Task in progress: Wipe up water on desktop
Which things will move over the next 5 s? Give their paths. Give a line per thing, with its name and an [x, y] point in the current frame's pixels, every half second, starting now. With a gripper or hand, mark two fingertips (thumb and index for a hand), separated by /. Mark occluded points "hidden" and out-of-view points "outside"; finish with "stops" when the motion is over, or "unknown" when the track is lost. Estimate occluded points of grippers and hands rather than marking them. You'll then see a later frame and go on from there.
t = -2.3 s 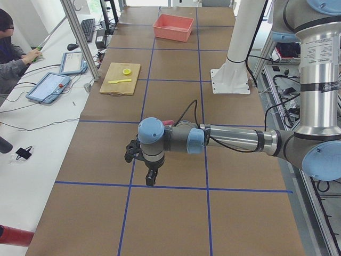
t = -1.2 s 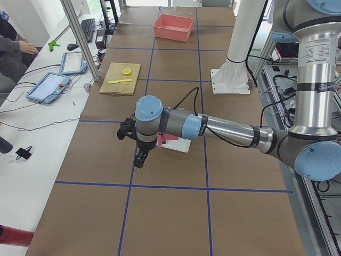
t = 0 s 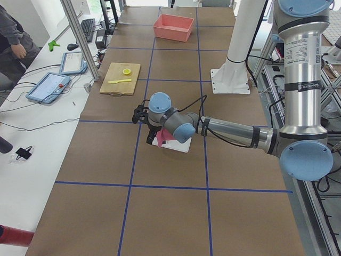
pink cloth: [167, 134] [166, 135] [161, 129] [154, 117] [147, 106] [149, 92] [156, 77] [164, 62] [167, 57] [166, 53] [165, 48]
left gripper: [149, 144]/[151, 141] [155, 138]/[157, 135] [155, 128]/[157, 126] [151, 115]/[153, 114] [147, 103]/[149, 101] [150, 88]/[152, 86] [157, 71]/[159, 69] [164, 54]/[166, 52] [167, 48]/[169, 47] [157, 80]/[159, 78] [144, 117]/[146, 115]
right gripper: [171, 7]/[173, 7] [171, 8]/[173, 8] [170, 11]/[171, 11] [167, 16]/[169, 16] [165, 21]/[167, 22] [166, 27]/[168, 28] [169, 33]/[171, 34] [173, 39]/[175, 40] [173, 42]/[175, 43] [170, 39]/[172, 40] [168, 34]/[170, 35]

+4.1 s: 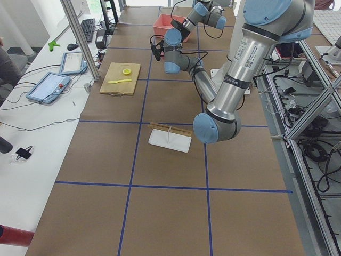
pink cloth: [167, 57] [166, 52] [165, 47] [164, 43] [165, 50] [167, 60] [170, 72] [173, 72] [177, 63] [179, 56] [176, 51]
left gripper: [167, 48]/[169, 47] [154, 86]/[157, 84] [141, 124]/[144, 122] [130, 160]/[132, 158] [130, 183]/[134, 181] [131, 192]/[135, 190] [131, 193]/[135, 190] [131, 193]/[135, 191] [131, 193]/[136, 191] [132, 194]/[137, 191] [136, 195]/[140, 193]
right gripper: [173, 43]/[175, 44] [170, 38]/[172, 39] [167, 33]/[169, 34] [165, 30]/[167, 30] [165, 42]/[168, 42] [168, 52]/[170, 52] [173, 61]/[175, 62] [176, 63]/[178, 63] [179, 59]/[181, 59] [180, 53]/[182, 53] [177, 42]/[179, 42]
person's hand: outside outside outside outside [29, 27]/[28, 30] [28, 27]/[28, 31] [26, 27]/[27, 31] [26, 25]/[29, 29] [29, 22]/[32, 26] [30, 20]/[33, 25] [27, 23]/[31, 28]

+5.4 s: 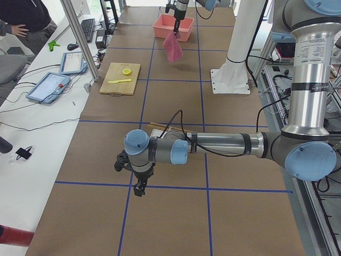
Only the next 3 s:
pink cloth: [173, 47] [177, 29] [181, 17] [181, 23] [181, 26] stops

